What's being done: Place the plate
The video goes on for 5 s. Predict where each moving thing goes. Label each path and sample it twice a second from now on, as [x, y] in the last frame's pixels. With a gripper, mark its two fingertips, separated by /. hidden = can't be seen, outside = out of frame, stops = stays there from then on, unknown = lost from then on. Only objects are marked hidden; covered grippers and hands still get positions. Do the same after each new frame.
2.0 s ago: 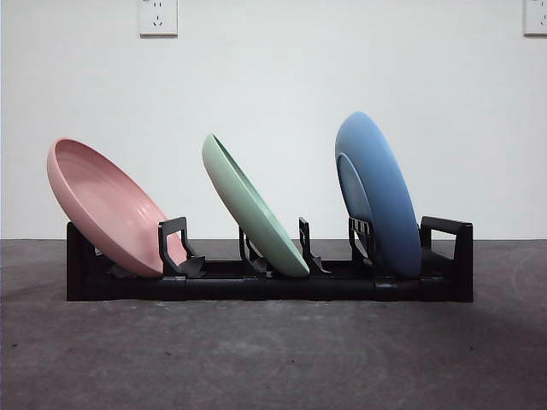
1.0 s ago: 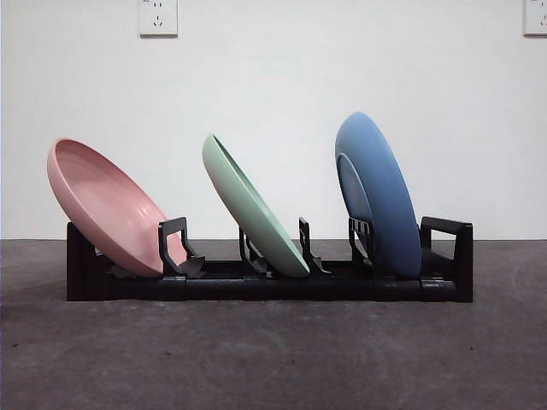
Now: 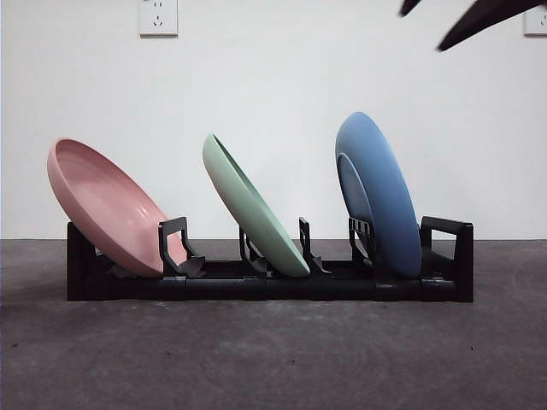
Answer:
blue plate: [379, 195] [378, 194] [373, 164] [362, 40] [337, 27] [310, 134] [276, 267] [272, 327] [268, 340] stops
left gripper: outside outside outside outside outside outside outside outside outside [0, 41]/[20, 40] [14, 98]/[79, 96]
right gripper: [401, 15]/[438, 50] [340, 93]/[370, 112] [338, 128]/[355, 122] outside outside outside [302, 316]/[304, 290] [274, 337]/[277, 308] [261, 183]/[276, 163] [499, 141]/[512, 131] outside

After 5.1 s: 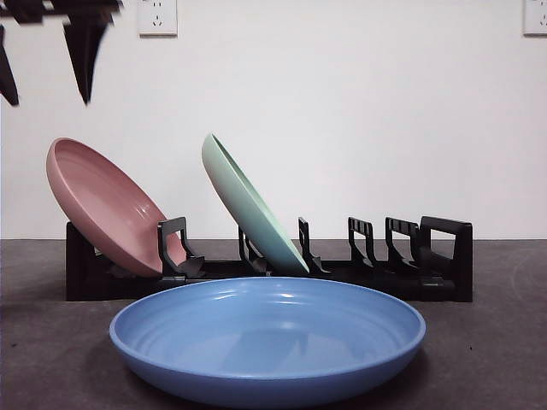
pink plate: [116, 208] [116, 208] [111, 195] [96, 149] [92, 90] [106, 38] [98, 23] [74, 98] [99, 197] [143, 265] [201, 299]
left gripper: [16, 106]/[87, 104] [35, 145]/[88, 150] [50, 135]/[67, 138] [43, 89]/[51, 94] [33, 33]/[41, 37] [35, 8]/[44, 10] outside outside outside outside [72, 264]/[82, 261]

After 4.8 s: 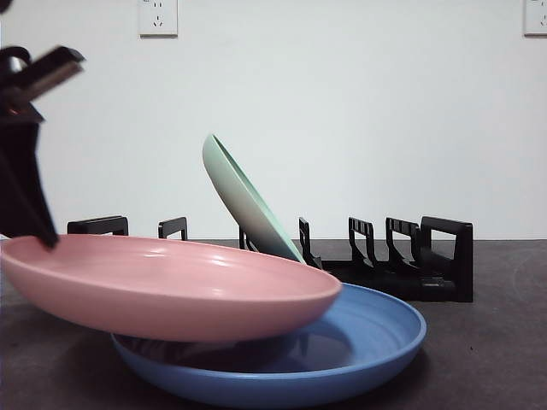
pink plate: [171, 287] [237, 313] [262, 319] stops
green plate: [254, 206] [254, 206] [254, 206] [254, 206] [254, 206] [254, 206] [253, 206] [251, 177] [271, 63] [322, 4] [340, 45]
left gripper: [43, 251]/[53, 248] [107, 279]/[117, 277] [96, 280]/[145, 253] outside outside outside outside outside outside outside outside
right gripper: outside outside outside outside [364, 50]/[401, 84] [256, 92]/[292, 121] [189, 131]/[218, 145] [200, 118]/[215, 113] outside outside [345, 56]/[356, 41]

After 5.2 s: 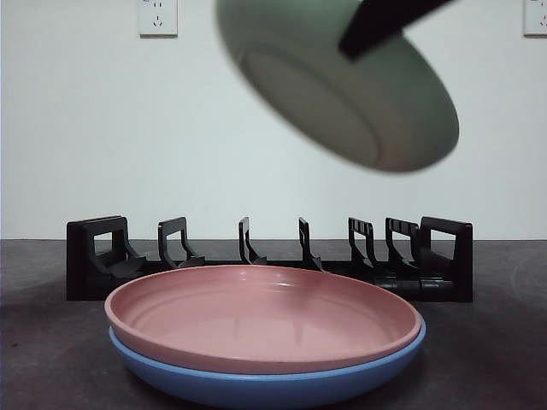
green plate: [338, 70] [310, 210] [275, 286] [273, 310] [266, 307] stops
right gripper: [345, 56]/[356, 41] [360, 220]/[359, 196] [372, 305]/[357, 280] [383, 329]/[346, 296] [308, 169]/[303, 161] [532, 111]/[540, 102] outside outside outside outside outside

